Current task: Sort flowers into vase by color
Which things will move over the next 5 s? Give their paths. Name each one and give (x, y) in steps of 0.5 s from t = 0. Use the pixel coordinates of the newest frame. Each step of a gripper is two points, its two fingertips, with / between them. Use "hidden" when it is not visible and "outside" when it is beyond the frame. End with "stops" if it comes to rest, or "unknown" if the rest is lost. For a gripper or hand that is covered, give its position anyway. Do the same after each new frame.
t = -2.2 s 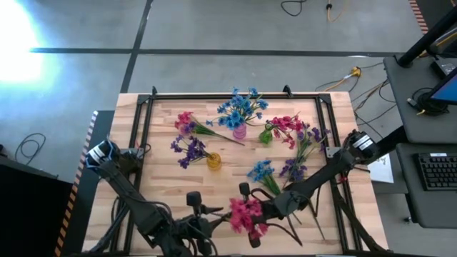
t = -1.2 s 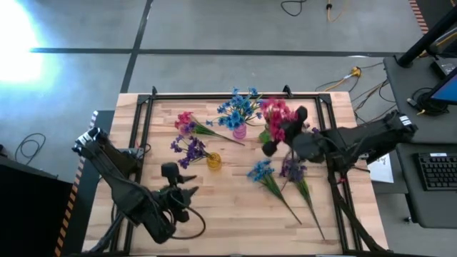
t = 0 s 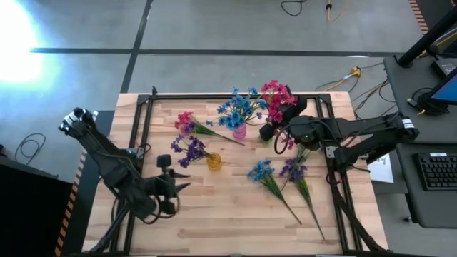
robot's left gripper: (191, 178)/(191, 183) (188, 177)/(188, 182) (188, 170)/(189, 174) (187, 166)/(188, 171) (187, 166)/(188, 170) (187, 166)/(188, 170) (187, 166)/(188, 170) (187, 166)/(188, 170) (188, 171)/(188, 176) (182, 180)/(181, 184) (171, 192)/(170, 196)
robot's right gripper: (266, 103)/(266, 103) (268, 102)/(268, 102) (268, 102)/(268, 102) (268, 104)/(268, 103) (265, 108)/(272, 102) (260, 112)/(273, 101) (264, 107)/(276, 99) (266, 107)/(275, 100) (268, 104)/(281, 95) (273, 86)/(285, 73) (293, 144)/(301, 133)

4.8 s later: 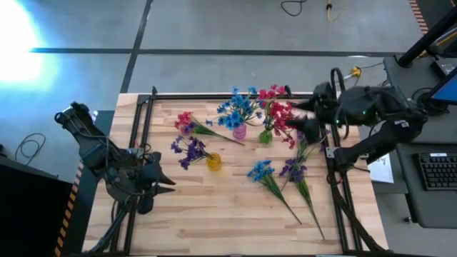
purple flower bunch: (301, 187) (301, 187) (301, 187) (301, 187) (301, 187) (303, 187) (304, 187) (294, 181) (277, 172) (258, 162) (234, 149)
sparse purple flower bunch: (306, 148) (306, 148) (306, 148) (306, 148) (304, 148) (302, 149) (299, 150) (297, 144) stops
robot's left gripper: (175, 186)/(174, 190) (169, 195)/(169, 200) (171, 203)/(171, 207) (174, 205)/(174, 209) (176, 201)/(176, 206) (177, 199)/(178, 204) (177, 199)/(178, 204) (177, 200)/(177, 205) (178, 198)/(178, 203) (180, 194)/(181, 199) (180, 193)/(181, 198)
robot's right gripper: (283, 121)/(289, 108) (292, 182)/(301, 169) (293, 188)/(305, 178) (296, 192)/(308, 184) (300, 189)/(305, 186) (309, 193)/(309, 193) (310, 198)/(310, 198) (295, 182)/(295, 181) (274, 177)/(274, 176) (249, 171)/(249, 170) (227, 146)/(227, 145)

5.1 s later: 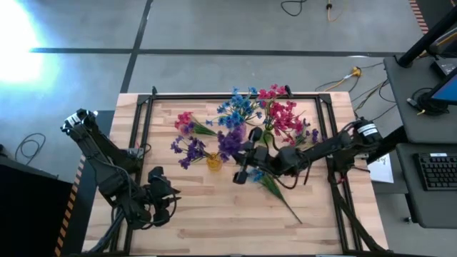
purple flower bunch: (229, 146) (223, 146) (220, 147) (216, 144) (218, 147) stops
robot's right gripper: (224, 145)/(224, 144) (218, 146)/(218, 145) (217, 147)/(217, 146) (215, 143)/(216, 142) (214, 149)/(216, 143) (215, 161)/(220, 147) (224, 166)/(230, 151) (246, 181)/(249, 166) (274, 192)/(280, 181) (278, 196)/(286, 186) (278, 197)/(285, 187)

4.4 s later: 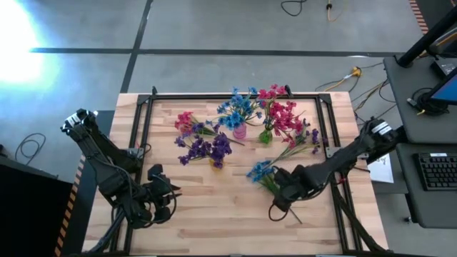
blue flower bunch: (269, 183) (269, 183) (269, 183) (269, 183) (269, 185) (271, 172) (271, 183) (269, 199) (251, 216) (233, 229) (229, 227)
robot's left gripper: (181, 189)/(181, 194) (181, 192)/(182, 197) (189, 203)/(189, 208) (193, 206)/(195, 211) (195, 206)/(196, 212) (195, 205)/(197, 211) (196, 204)/(197, 211) (211, 216)/(211, 224) (225, 209)/(226, 221) (228, 214)/(229, 226) (227, 220)/(227, 221)
robot's right gripper: (280, 196)/(288, 185) (279, 197)/(286, 187) (277, 198)/(284, 188) (277, 199)/(284, 189) (279, 196)/(280, 194) (285, 184)/(286, 184) (282, 178)/(283, 177) (261, 205)/(261, 204) (238, 217)/(238, 216) (224, 226)/(224, 225) (220, 227)/(220, 225)

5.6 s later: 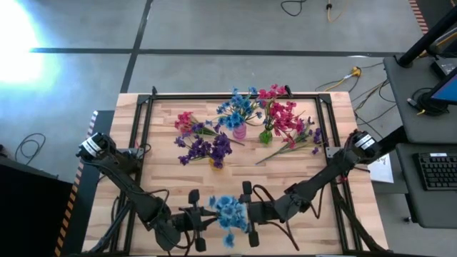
blue flower bunch: (229, 216) (230, 213) (231, 211) (238, 197) (259, 150) (275, 66) (270, 33) (276, 27) (277, 38) (273, 46) (267, 51)
robot's left gripper: (223, 216)/(223, 216) (223, 214)/(223, 214) (224, 212)/(224, 212) (224, 211)/(225, 212) (210, 197)/(212, 206) (184, 158)/(186, 167) (172, 136)/(176, 144) (172, 133)/(177, 140) (178, 117)/(183, 123) (179, 105)/(181, 108) (181, 109)/(182, 111)
robot's right gripper: (223, 223)/(222, 209) (219, 220)/(218, 205) (218, 218)/(217, 206) (217, 208)/(217, 207) (242, 167)/(242, 166) (254, 69)/(254, 68) (256, 43)/(256, 42) (263, 51)/(263, 50) (260, 61)/(260, 60) (257, 65)/(258, 65) (252, 66)/(252, 66)

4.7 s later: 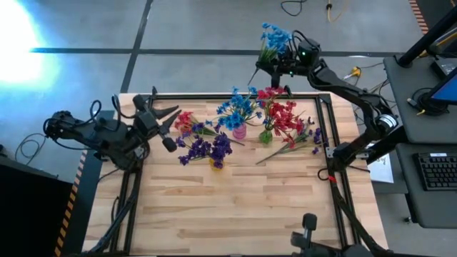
blue flower bunch: (272, 47) (263, 54) (257, 55) (254, 40) (244, 41) (229, 59) (224, 69) (224, 74) (224, 77) (224, 81) (224, 85)
robot's right gripper: (256, 64)/(256, 63) (247, 71)/(247, 71) (241, 77)/(241, 77) (246, 51)/(246, 51) (230, 58)/(230, 58) (226, 81)/(226, 80) (225, 87)/(225, 87) (225, 92)/(225, 92) (227, 95)/(227, 95) (227, 97)/(227, 97) (226, 101)/(226, 100)

